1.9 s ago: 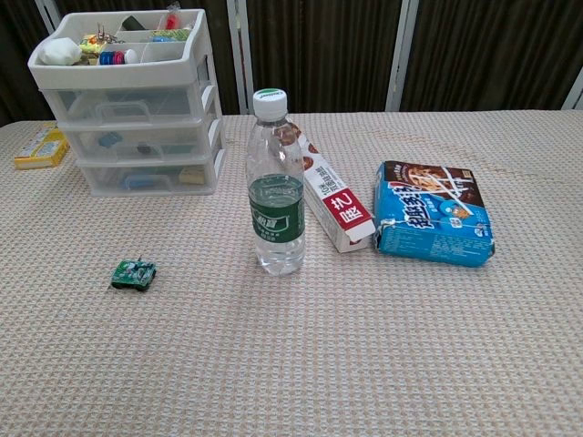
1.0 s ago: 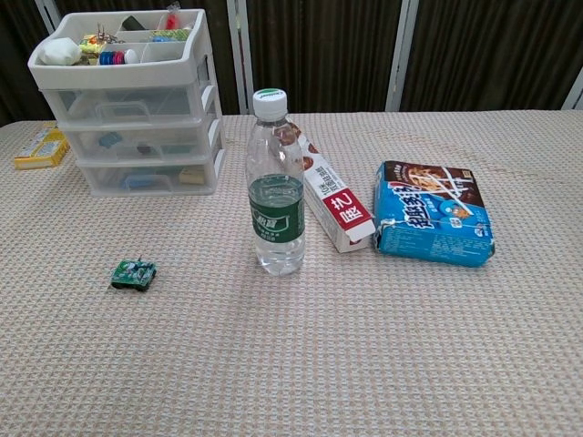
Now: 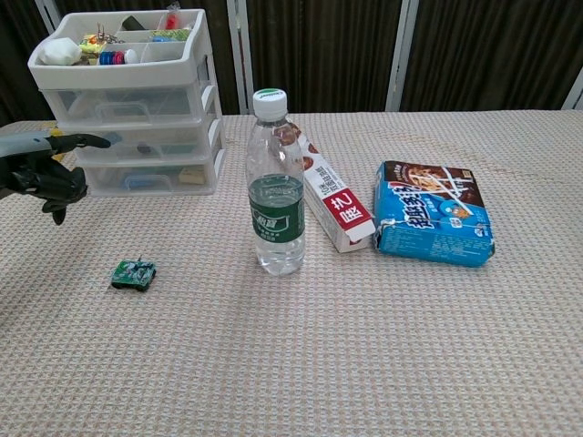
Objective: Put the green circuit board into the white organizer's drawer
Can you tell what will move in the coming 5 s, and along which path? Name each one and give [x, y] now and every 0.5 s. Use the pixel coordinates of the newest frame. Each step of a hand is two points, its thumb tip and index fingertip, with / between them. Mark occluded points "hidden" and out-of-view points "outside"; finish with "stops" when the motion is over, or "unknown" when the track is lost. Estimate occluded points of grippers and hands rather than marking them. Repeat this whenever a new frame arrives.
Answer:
translucent plastic drawer: [142, 135] [142, 135] [142, 135] [143, 135] [145, 139] [143, 148] [142, 150] [142, 150] [141, 154] [133, 169] [128, 175]
left robot hand: [78, 169]/[110, 144] [117, 174]/[138, 153] [136, 177]/[154, 158] [142, 173]/[159, 157] [146, 171]/[168, 161] [126, 178]/[159, 173] [79, 166]/[122, 158] [54, 152]/[96, 141] [58, 163]/[96, 169] [46, 168]/[80, 187] [36, 175]/[77, 189]

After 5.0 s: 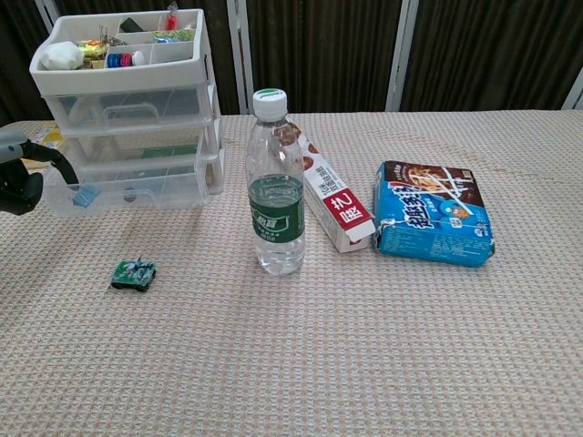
green circuit board: [134, 275] [134, 275] [134, 275] [134, 275] [134, 275] [138, 273] [144, 235] [135, 153] [143, 137] [156, 187] [156, 187]
left robot hand: [36, 175]/[77, 189] [57, 209]/[85, 137] [38, 259]/[95, 171] [78, 287]/[117, 236] [116, 294]/[146, 254] [131, 286]/[154, 263] [138, 245]/[160, 227] [129, 163]/[149, 145] [138, 147]/[155, 128] [138, 164]/[159, 122] [23, 204]/[139, 127]

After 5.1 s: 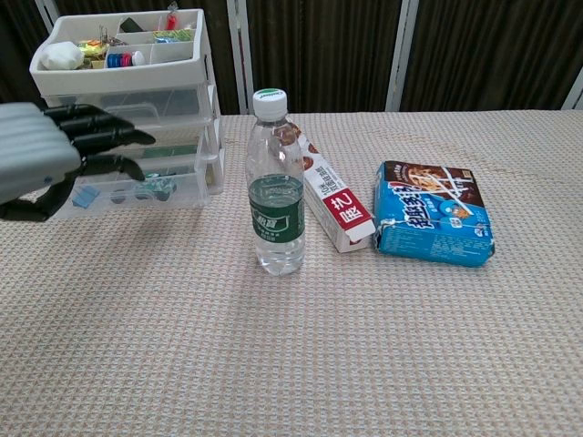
green circuit board: [156, 187] [156, 187] [159, 181] [155, 164] [151, 165] [149, 163] [145, 157] [151, 148] [159, 137] stops
translucent plastic drawer: [128, 175] [128, 175] [131, 170] [128, 157] [125, 157] [123, 155] [121, 149] [128, 140] [138, 130] stops
left robot hand: [0, 212]/[135, 127] [14, 241]/[98, 198] [32, 237]/[121, 191] [32, 233]/[117, 171] [17, 228]/[98, 170] [6, 213]/[78, 163] [16, 203]/[82, 151] [34, 201]/[96, 138] [40, 189]/[92, 125] [24, 185]/[80, 112] [3, 184]/[64, 97]

